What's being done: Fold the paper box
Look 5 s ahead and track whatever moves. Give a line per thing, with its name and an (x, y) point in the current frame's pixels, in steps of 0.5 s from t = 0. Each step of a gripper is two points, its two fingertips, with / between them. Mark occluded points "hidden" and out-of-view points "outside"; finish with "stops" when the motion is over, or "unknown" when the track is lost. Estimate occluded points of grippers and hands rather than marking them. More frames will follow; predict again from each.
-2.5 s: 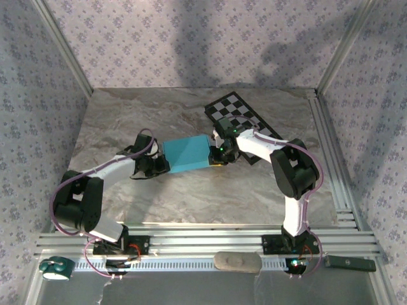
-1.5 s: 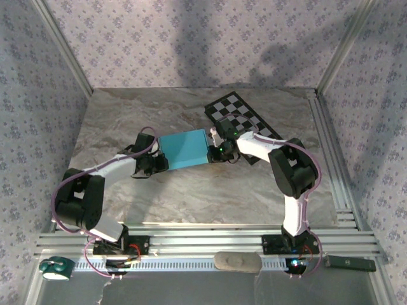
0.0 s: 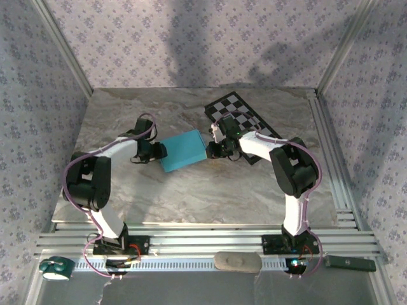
robot's left gripper: (156, 158)/(164, 155) (160, 156)/(165, 154) (160, 156)/(165, 154) (161, 154)/(166, 152) (161, 153)/(165, 151) (161, 153)/(166, 151) (163, 152)/(167, 151) (163, 152)/(167, 151) (163, 152)/(167, 151) (163, 158)/(168, 155) (150, 146)/(158, 142)
robot's right gripper: (207, 155)/(210, 155) (208, 156)/(210, 155) (208, 155)/(210, 155) (208, 154)/(209, 154) (208, 152)/(209, 152) (207, 150)/(210, 149) (209, 160)/(214, 159) (204, 158)/(207, 158) (195, 157)/(198, 157) (199, 150)/(201, 151) (199, 145)/(201, 146)

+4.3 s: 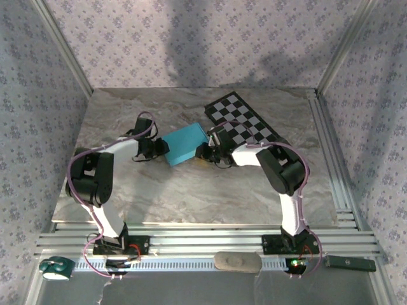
robot's left gripper: (164, 153)/(167, 151) (151, 153)/(159, 149) (154, 145)/(161, 141) (158, 151)/(164, 148) stops
robot's right gripper: (196, 154)/(198, 154) (201, 142)/(203, 143) (198, 158)/(200, 159) (196, 166)/(198, 167) (190, 168)/(192, 169) (188, 171)/(190, 172) (186, 171)/(188, 172) (186, 171)/(187, 171) (184, 170)/(185, 170) stops

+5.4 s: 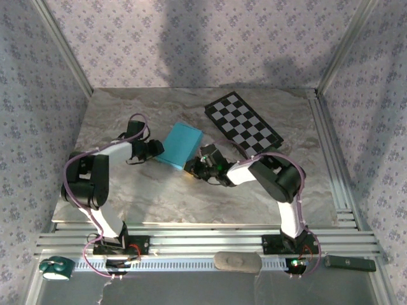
robot's left gripper: (155, 154)/(162, 151) (149, 141)/(157, 138) (153, 137)/(159, 134) (158, 138)/(163, 135) (163, 137)/(169, 134) (163, 138)/(169, 135) (154, 147)/(160, 144) (155, 152)/(160, 148) (155, 151)/(161, 148) (154, 150)/(160, 146) (147, 135)/(159, 129)
robot's right gripper: (184, 168)/(186, 169) (217, 136)/(220, 138) (208, 134)/(208, 134) (204, 134)/(205, 134) (202, 133)/(202, 133) (203, 133)/(204, 133) (202, 160)/(203, 160) (187, 174)/(188, 174) (183, 171)/(184, 171) (179, 171)/(179, 171) (167, 160)/(168, 161)

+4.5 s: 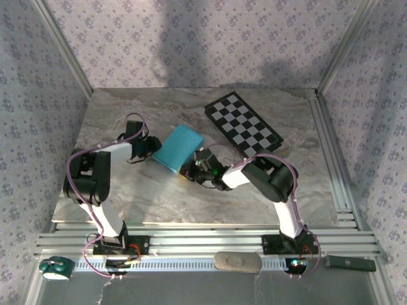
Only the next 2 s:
robot's left gripper: (154, 150)/(160, 146) (148, 135)/(159, 129) (125, 134)/(146, 124) (109, 160)/(132, 154) (112, 151)/(134, 147)
robot's right gripper: (179, 171)/(179, 171) (167, 160)/(168, 161) (211, 141)/(229, 146) (288, 162)/(311, 171) (277, 150)/(299, 154)

